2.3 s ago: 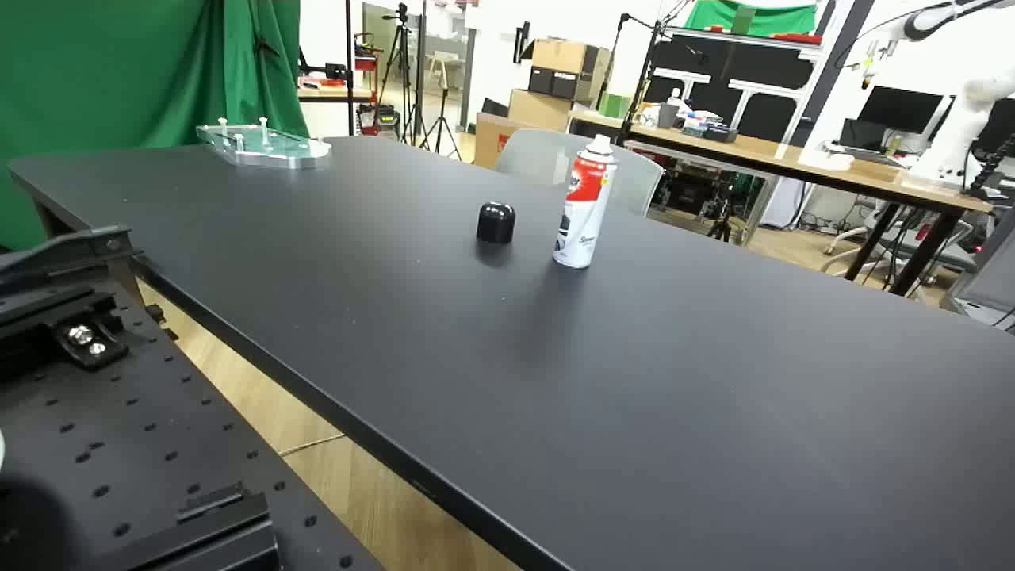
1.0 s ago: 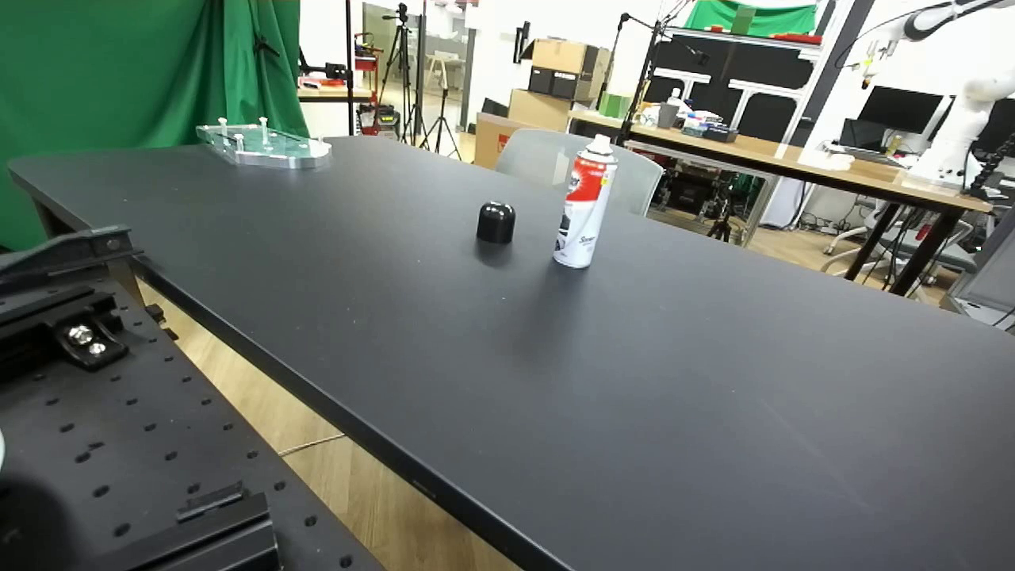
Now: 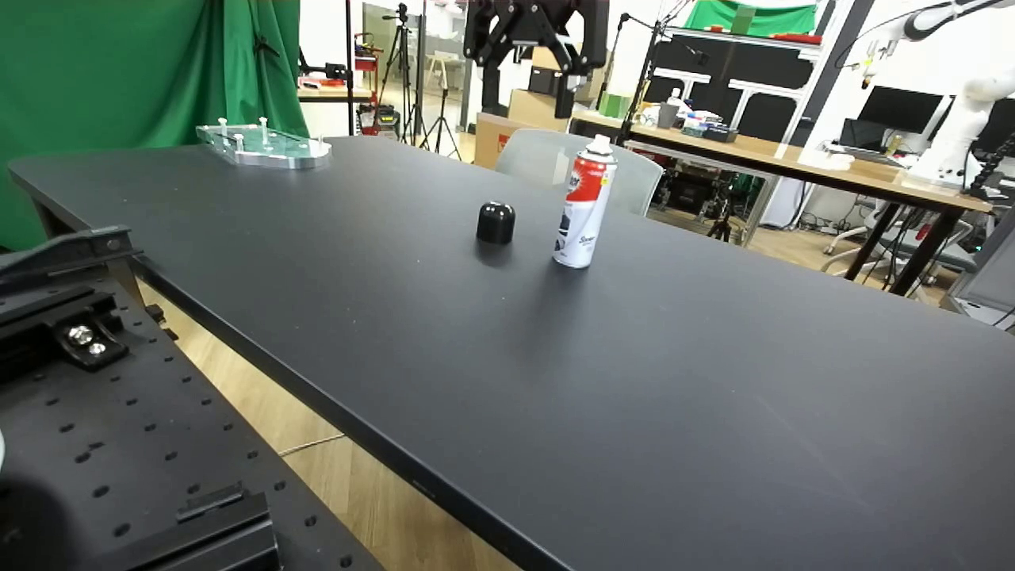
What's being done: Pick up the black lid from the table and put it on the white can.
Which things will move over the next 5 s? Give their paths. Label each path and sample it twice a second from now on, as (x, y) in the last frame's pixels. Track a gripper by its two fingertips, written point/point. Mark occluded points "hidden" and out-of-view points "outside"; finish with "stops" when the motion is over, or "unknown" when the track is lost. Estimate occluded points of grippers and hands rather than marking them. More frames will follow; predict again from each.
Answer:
black lid: (496, 222) (496, 222) (496, 222) (496, 222) (496, 222) (496, 222) (496, 222) (496, 222) (495, 211) (505, 158) (533, 129)
gripper: (560, 119)/(493, 108) (552, 128)/(488, 117) (543, 144)/(481, 134) (544, 172)/(486, 161) (525, 197)/(471, 181) (511, 206)/(458, 187) (514, 210)/(461, 191) (517, 223)/(472, 207) (510, 215)/(479, 205) (520, 160)/(488, 152) (550, 97)/(517, 87)

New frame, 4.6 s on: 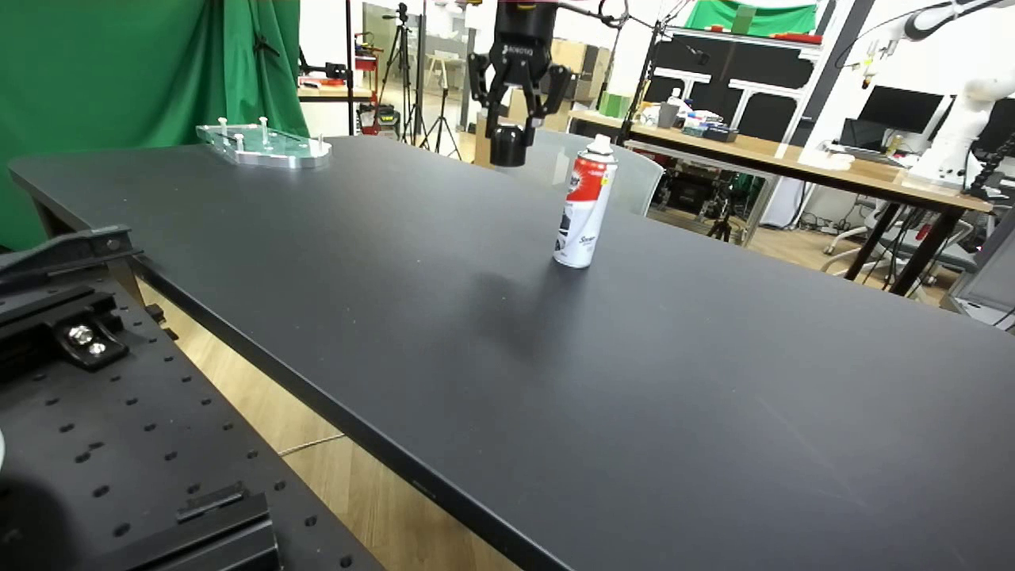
black lid: (507, 146) (540, 125) (572, 103) (595, 92) (601, 103) (608, 114) (609, 120) stops
gripper: (526, 145)/(493, 138) (558, 88)/(525, 78) (598, 79)/(563, 67) (620, 100)/(584, 87) (626, 108)/(590, 95) (632, 119)/(596, 106) (629, 125)/(594, 112) stops

